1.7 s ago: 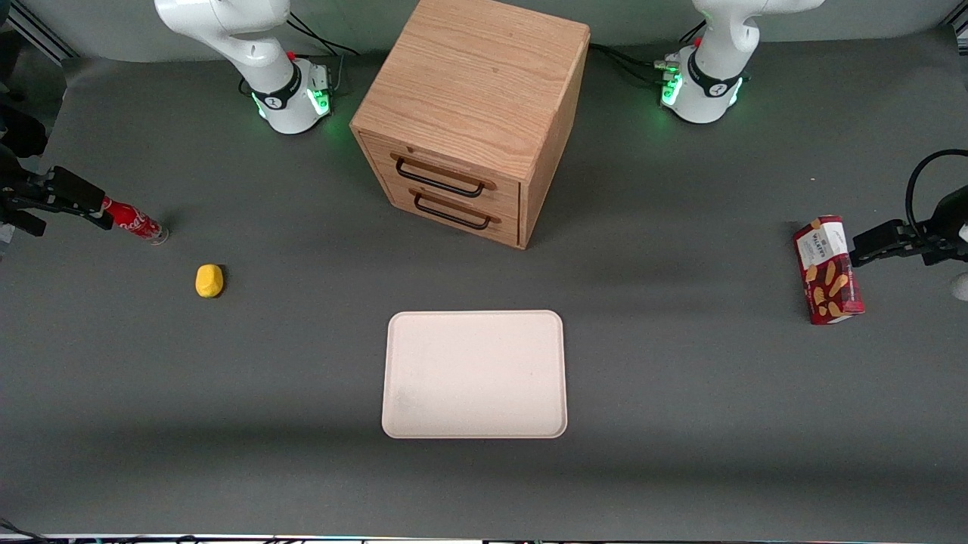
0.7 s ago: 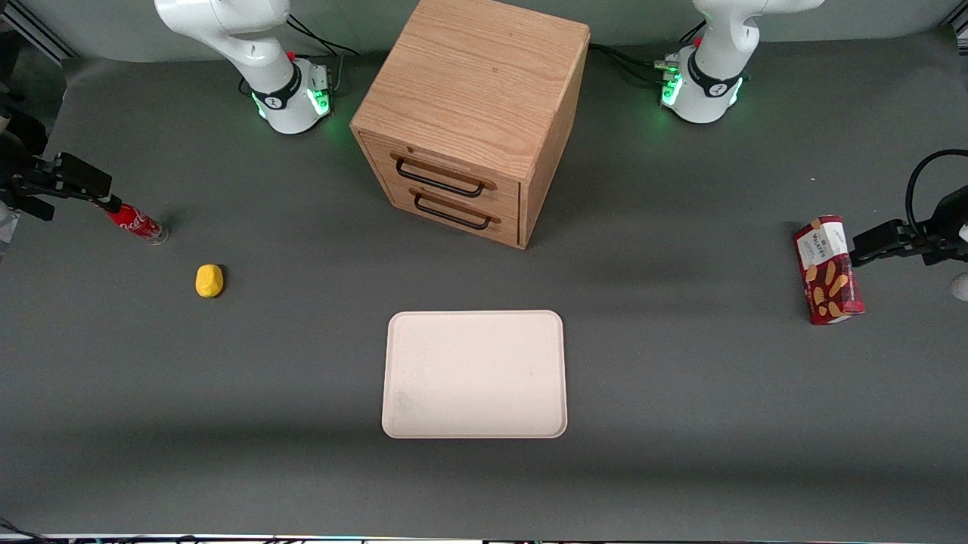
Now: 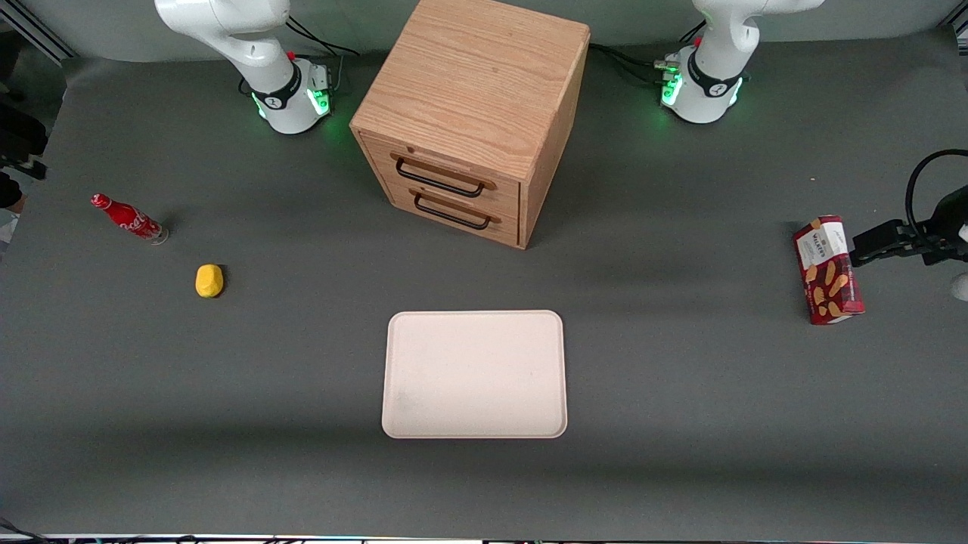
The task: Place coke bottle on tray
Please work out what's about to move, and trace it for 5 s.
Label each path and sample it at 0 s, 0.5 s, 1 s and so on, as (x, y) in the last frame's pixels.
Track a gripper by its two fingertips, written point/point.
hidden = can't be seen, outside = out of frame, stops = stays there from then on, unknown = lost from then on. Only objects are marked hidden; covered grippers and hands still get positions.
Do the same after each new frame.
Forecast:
gripper: outside/(45, 175) outside outside outside/(39, 161) (30, 198)/(77, 189) (61, 205)/(104, 198) (74, 206)/(115, 200) (77, 207)/(118, 201) (81, 207)/(120, 201) (99, 208)/(112, 206) (97, 205)/(111, 203)

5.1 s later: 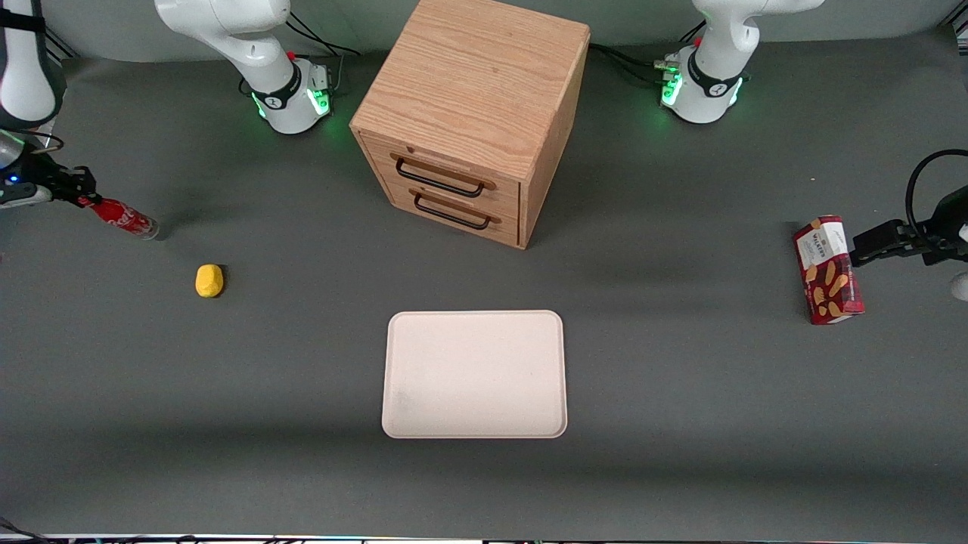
red coke bottle: (121, 216) (57, 203) (12, 196) (85, 242) (244, 270) (362, 296) (393, 324) (404, 360) (404, 382) stops
gripper: (84, 205)/(98, 202) (4, 189)/(20, 185) outside (24, 230)/(46, 224) (226, 271)/(246, 269) (339, 281)/(358, 283) (363, 314)/(381, 317) (380, 351)/(396, 354) (380, 375)/(396, 378) (381, 377)/(398, 381) (363, 370)/(407, 382)

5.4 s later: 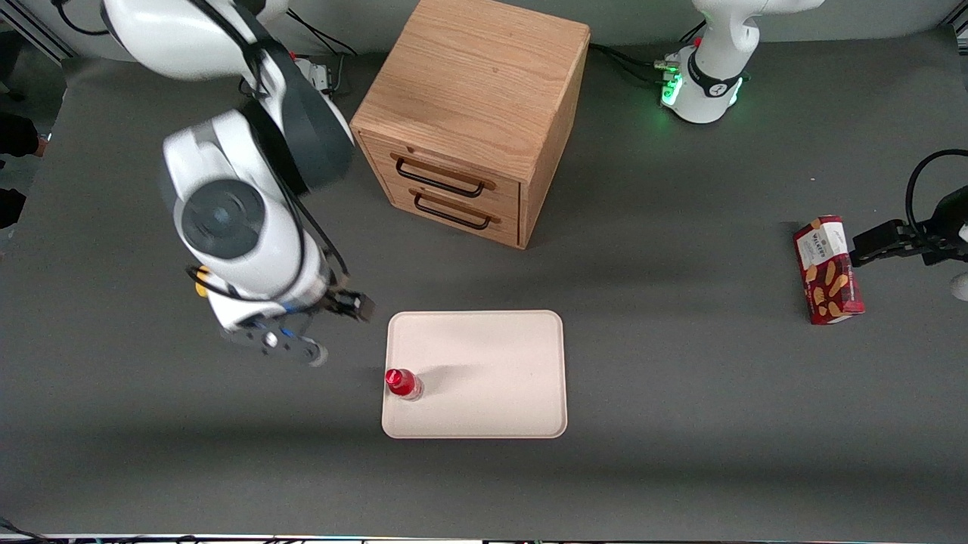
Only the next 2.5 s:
gripper: (307, 300)/(360, 316) (205, 197)/(271, 211) (80, 198)/(147, 202) (89, 222)/(148, 222) (73, 249)/(133, 246) (56, 250)/(118, 247)

